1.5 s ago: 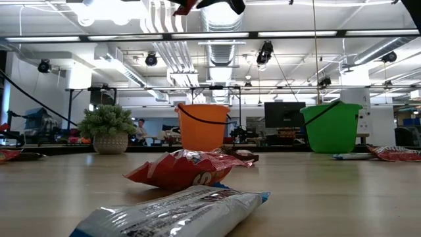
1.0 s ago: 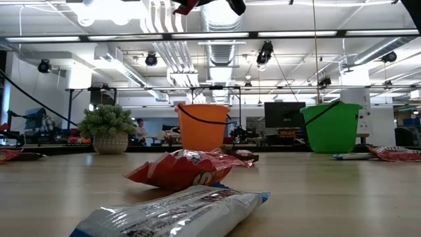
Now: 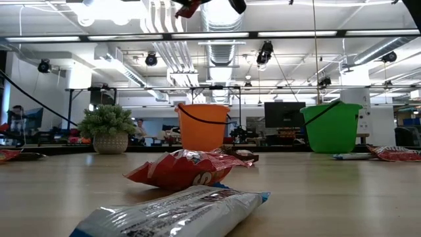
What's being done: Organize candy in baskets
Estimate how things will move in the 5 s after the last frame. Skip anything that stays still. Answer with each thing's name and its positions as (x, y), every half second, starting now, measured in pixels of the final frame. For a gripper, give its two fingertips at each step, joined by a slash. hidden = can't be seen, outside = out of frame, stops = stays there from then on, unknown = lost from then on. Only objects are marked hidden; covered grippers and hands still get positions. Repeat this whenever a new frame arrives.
small red candy packet: (189, 8) (196, 13) (203, 17) (243, 44) (271, 56) (290, 63) (305, 70) (320, 75) (331, 78) hidden hidden
robot's left gripper: (189, 5)/(189, 5) (189, 6)/(189, 6) (185, 11)/(185, 11) (176, 19)/(175, 19) (156, 33)/(154, 34) (139, 41)/(136, 41) (131, 42)/(127, 42) (129, 41)/(126, 41) (129, 41)/(126, 41) (134, 41)/(131, 41) (139, 50)/(136, 50)
robot's right gripper: (197, 3)/(198, 3) (200, 2)/(200, 2) (211, 10)/(211, 10) (246, 37)/(246, 37) (273, 48)/(273, 48) (292, 57)/(292, 57) (305, 65)/(305, 65) (330, 68)/(331, 68) (328, 72)/(330, 72) (327, 73)/(332, 72) (316, 69)/(320, 70)

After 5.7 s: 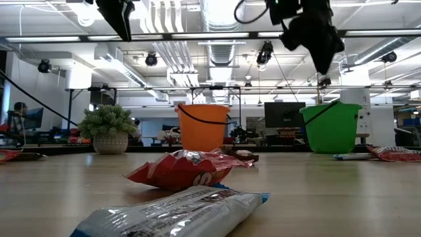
robot's left gripper: (130, 42)/(127, 41) (128, 40)/(126, 39) (129, 40)/(126, 39) (128, 40)/(126, 39) (127, 40)/(127, 39) (127, 40)/(127, 39) (127, 40)/(127, 39) (126, 41)/(126, 39) (120, 42)/(120, 41) stops
robot's right gripper: (321, 71)/(324, 73) (363, 98)/(365, 98) (352, 102)/(355, 104) (346, 102)/(350, 104) (341, 103)/(343, 106) (344, 110)/(345, 112) (336, 108)/(336, 110) (313, 110)/(315, 112) (315, 101)/(320, 108) (372, 121)/(371, 123) (396, 136)/(394, 136)

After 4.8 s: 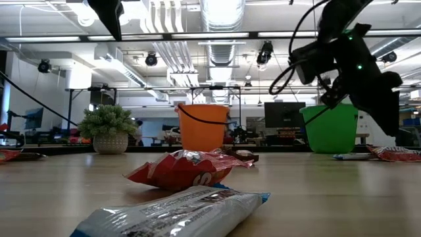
red Skittles packet: (396, 154) (396, 154) (397, 154) (399, 154) (400, 141) (377, 100) (324, 45) (321, 48) (321, 61) (323, 78) hidden
robot's left gripper: (120, 41)/(119, 40) (120, 41)/(119, 40) (120, 41)/(118, 40) (120, 41)/(118, 40) (120, 41)/(118, 40) (118, 42)/(116, 40) (127, 41)/(124, 41) (143, 46)/(144, 48) (148, 68)/(150, 69) (148, 64)/(148, 66) (146, 42)/(147, 44)
robot's right gripper: (398, 132)/(394, 132) (390, 138)/(389, 138) (401, 149)/(400, 148) (405, 156)/(404, 155) (410, 149)/(410, 149) (380, 92)/(380, 92) (325, 45)/(325, 45) (320, 46)/(320, 46) (324, 57)/(324, 57) (326, 80)/(326, 80) (325, 89)/(327, 88)

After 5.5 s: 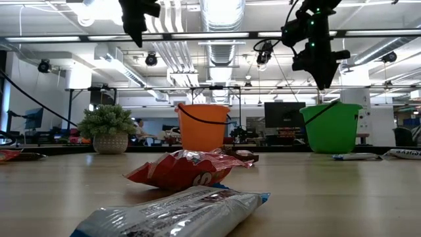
robot's left gripper: (141, 44)/(142, 47) (145, 54)/(145, 55) (156, 54)/(157, 51) (172, 60)/(173, 54) (185, 72)/(180, 66) (210, 87)/(215, 80) (209, 101)/(222, 96) (209, 112)/(228, 107) (224, 132)/(246, 126) (230, 139)/(253, 133) (233, 149)/(257, 144)
robot's right gripper: (323, 90)/(328, 88) (318, 87)/(323, 86) (314, 79)/(319, 78) (324, 63)/(329, 63) (331, 45)/(336, 45) (335, 39)/(340, 40) stops

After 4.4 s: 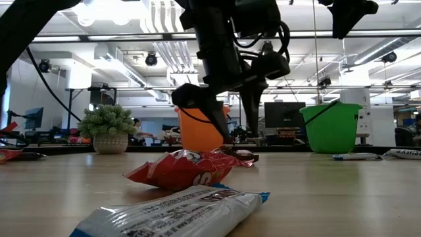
brown candy packet: (239, 157) (239, 157) (239, 157) (253, 124) (267, 91) (282, 59) (309, 38) (310, 6) hidden hidden hidden
robot's left gripper: (229, 139)/(252, 133) (231, 146)/(255, 141) (233, 162)/(255, 159) (241, 160)/(243, 160) (270, 82)/(270, 82) (280, 61)/(280, 61) (305, 40)/(305, 40) (313, 3)/(313, 3) outside outside outside
robot's right gripper: (335, 39)/(340, 40) (336, 39)/(340, 40) (335, 38)/(339, 40) (335, 38)/(339, 39) (337, 35)/(341, 36) (345, 26)/(349, 28) (348, 16)/(352, 20) outside/(357, 5) outside/(361, 5) outside/(362, 2) outside

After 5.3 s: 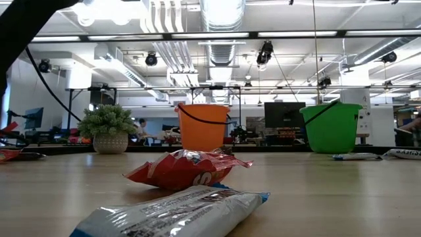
robot's left gripper: outside outside outside outside outside (295, 2)/outside (284, 4)/outside outside outside stops
robot's right gripper: outside outside/(314, 0) outside/(293, 6) outside/(292, 2) outside outside outside outside outside outside outside

